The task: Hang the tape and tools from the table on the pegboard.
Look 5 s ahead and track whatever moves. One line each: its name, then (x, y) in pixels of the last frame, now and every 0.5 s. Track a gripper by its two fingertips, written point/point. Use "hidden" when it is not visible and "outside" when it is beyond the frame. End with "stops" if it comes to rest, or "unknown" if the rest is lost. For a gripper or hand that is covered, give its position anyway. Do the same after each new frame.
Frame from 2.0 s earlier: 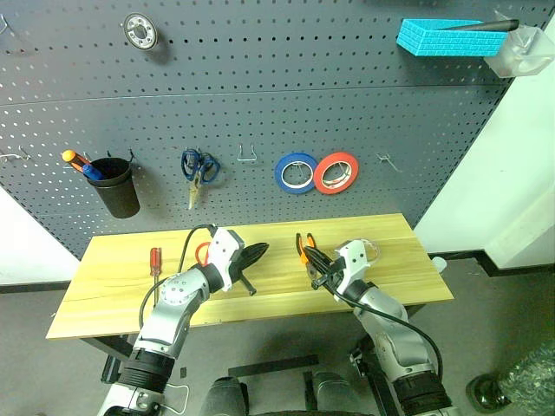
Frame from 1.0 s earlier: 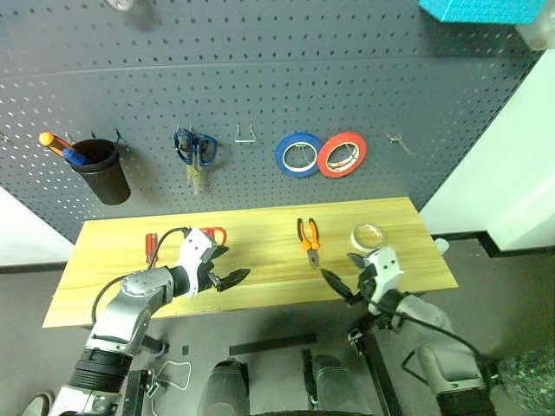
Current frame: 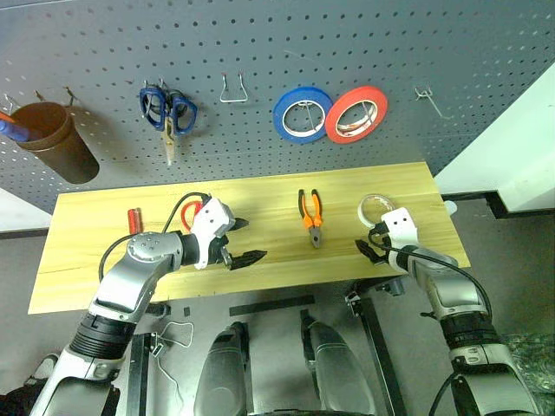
white tape roll: (376, 211) (378, 208) (379, 206) (381, 205) (382, 205) (389, 209) (396, 214) (429, 209) (495, 164) (487, 114) (460, 121)
left gripper: (249, 223)/(267, 252) (248, 228)/(268, 257) (249, 229)/(268, 258) (249, 232)/(269, 261) (249, 232)/(270, 261) (250, 226)/(270, 256) (252, 220)/(271, 250) (257, 211)/(277, 241) (268, 196)/(287, 227) (265, 198)/(284, 228) (263, 200)/(283, 231)
right gripper: (356, 240)/(382, 223) (359, 231)/(386, 217) (360, 222)/(387, 208) (356, 221)/(383, 206) (354, 220)/(380, 204) (365, 221)/(383, 209) (377, 221)/(386, 215) (407, 214)/(414, 211) (463, 165)/(476, 164) (456, 116)/(470, 115) (430, 125)/(443, 123)

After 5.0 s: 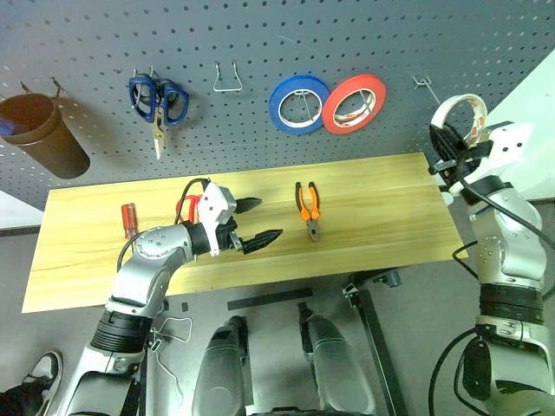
white tape roll: (460, 121) (440, 117) (419, 107) (416, 107) (415, 106) (415, 107) (413, 105) (415, 105) (417, 103) (424, 99) (428, 94)
left gripper: (263, 200)/(283, 231) (258, 200)/(278, 229) (254, 201)/(276, 230) (255, 197)/(277, 225) (256, 200)/(278, 229) (253, 207)/(277, 236) (242, 219)/(266, 245) (230, 230)/(255, 255) (230, 237)/(256, 261) (228, 242)/(256, 265) (229, 246)/(257, 270)
right gripper: (430, 125)/(443, 123) (412, 122)/(425, 120) (392, 114)/(404, 113) (378, 120)/(406, 117) (364, 143)/(402, 133) (343, 188)/(376, 175) (314, 205)/(344, 192) (297, 210)/(323, 197) (292, 212)/(318, 198) (294, 214)/(320, 202) (300, 214)/(317, 208)

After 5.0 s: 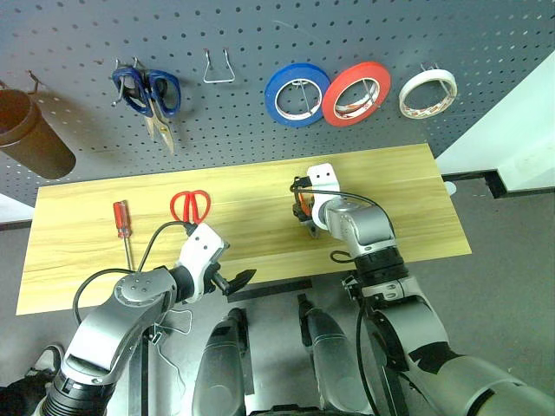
white tape roll: (428, 94) (429, 91) (427, 90) (424, 96) (421, 102) (412, 110) hidden (401, 115) (401, 115) (403, 116) (411, 116)
orange and black pliers: (310, 207) (309, 204) (309, 198) (322, 196) (336, 192) (317, 162) (323, 80) (295, 43) (257, 22) (231, 29) (217, 33)
red-handled scissors: (191, 218) (191, 217) (189, 217) (191, 218) (193, 220) (195, 224) (192, 231) (192, 231) (193, 231) (193, 230) (197, 228)
left gripper: (229, 246)/(257, 270) (231, 245)/(258, 270) (230, 244)/(258, 268) (235, 229)/(261, 254) (239, 215)/(263, 241) (252, 205)/(275, 231) (248, 193)/(274, 218) (243, 192)/(271, 214) (253, 182)/(284, 204) (251, 169)/(289, 190) (248, 174)/(287, 194)
right gripper: (300, 214)/(317, 208) (306, 214)/(316, 211) (309, 211)/(317, 208) (318, 209)/(331, 204) (327, 208)/(345, 200) (304, 185)/(332, 167) (305, 107)/(338, 91) (276, 67)/(311, 50) (236, 37)/(270, 23) (211, 43)/(243, 29) (199, 47)/(231, 36)

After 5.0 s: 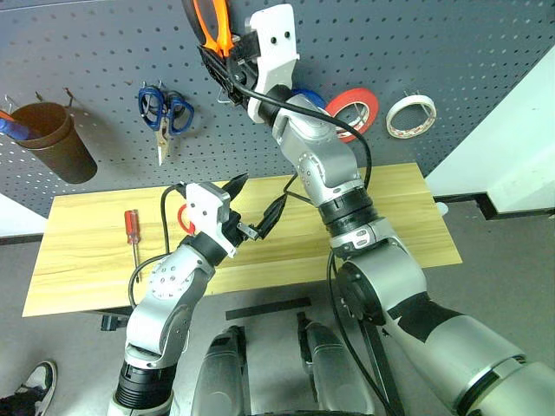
white tape roll: (411, 116) (412, 113) (414, 111) (418, 107) (419, 107) (419, 107) (428, 108) (428, 108) (421, 118) hidden hidden
orange and black pliers: (217, 33) (211, 31) (209, 31) (210, 32) (216, 57) (219, 59) (238, 55) (254, 61) (265, 83) (264, 107) (264, 132)
red-handled scissors: (197, 228) (197, 226) (196, 224) (196, 222) (199, 220) (199, 219) (202, 218) (202, 218) (202, 224) (205, 240) (208, 255)
left gripper: (248, 174)/(287, 194) (249, 176)/(287, 197) (249, 179)/(288, 199) (250, 181)/(289, 201) (251, 181)/(290, 201) (252, 179)/(291, 200) (255, 180)/(293, 202) (263, 175)/(299, 198) (265, 159)/(298, 184) (255, 168)/(288, 191) (245, 178)/(278, 198)
right gripper: (199, 47)/(231, 36) (193, 42)/(226, 32) (191, 39)/(224, 30) (193, 41)/(225, 31) (181, 48)/(235, 29) (184, 48)/(238, 29) (219, 59)/(270, 42) (238, 58)/(289, 42) (267, 81)/(313, 59) (293, 116)/(339, 93) (319, 152)/(365, 127)

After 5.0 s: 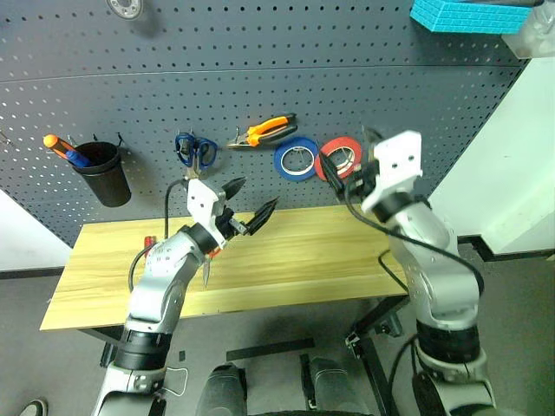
white tape roll: hidden (384, 156) (384, 153) (393, 140) (403, 127) (401, 126) (399, 124) (398, 123) (396, 121) (405, 121) (402, 127)
orange and black pliers: (264, 132) (259, 132) (257, 128) (258, 114) (258, 97) (254, 96) (251, 96) (248, 96) (245, 96) (251, 93) (254, 98)
red-handled scissors: (208, 255) (206, 255) (204, 253) (202, 243) (199, 235) (198, 235) (197, 235) (197, 235) (197, 235) (219, 222) (236, 193)
left gripper: (245, 178)/(278, 198) (198, 227)/(237, 225) (185, 242)/(227, 237) (173, 254)/(215, 252) (172, 248)/(216, 245) (168, 246)/(213, 244) (174, 246)/(208, 245) (181, 247)/(202, 246) (189, 247)/(196, 247) (210, 234)/(217, 236) (223, 206)/(232, 210)
right gripper: (319, 152)/(365, 127) (315, 184)/(357, 165) (311, 196)/(350, 177) (310, 207)/(349, 187) (311, 219)/(349, 200) (312, 221)/(349, 202) (314, 219)/(351, 201) (316, 217)/(354, 199) (317, 215)/(356, 198) (319, 209)/(358, 191) (332, 200)/(370, 181)

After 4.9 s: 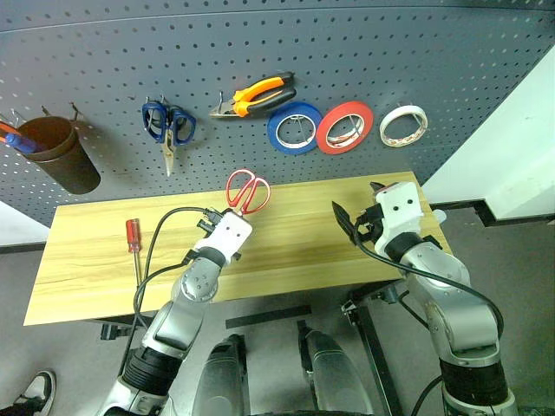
white tape roll: (403, 126) (398, 133) (397, 135) (396, 137) (394, 138) (393, 139) (393, 139) (393, 139) (394, 139) (399, 137) (411, 118)
orange and black pliers: (253, 96) (256, 106) (257, 108) (258, 109) (257, 111) (256, 111) (256, 111) (256, 111) (257, 111) (260, 107) (258, 85)
red-handled scissors: (244, 201) (206, 159) (181, 154) (157, 148) (157, 147) (170, 149) (177, 143) (180, 150) (176, 150) (175, 146) (163, 131)
left gripper: (231, 215)/(238, 218) (192, 172)/(207, 178) (168, 167)/(184, 172) (144, 163)/(162, 167) (144, 162)/(162, 166) (156, 162)/(173, 166) (167, 156)/(182, 159) (156, 160)/(196, 172) (135, 183)/(185, 196) (97, 221)/(148, 211) (97, 224)/(148, 216)
right gripper: (332, 201)/(370, 182) (332, 197)/(370, 178) (330, 200)/(368, 179) (329, 203)/(366, 181) (328, 204)/(365, 182) (328, 204)/(366, 183) (326, 204)/(363, 183) (324, 205)/(361, 183) (319, 207)/(354, 185) (313, 216)/(345, 193) (315, 235)/(347, 212)

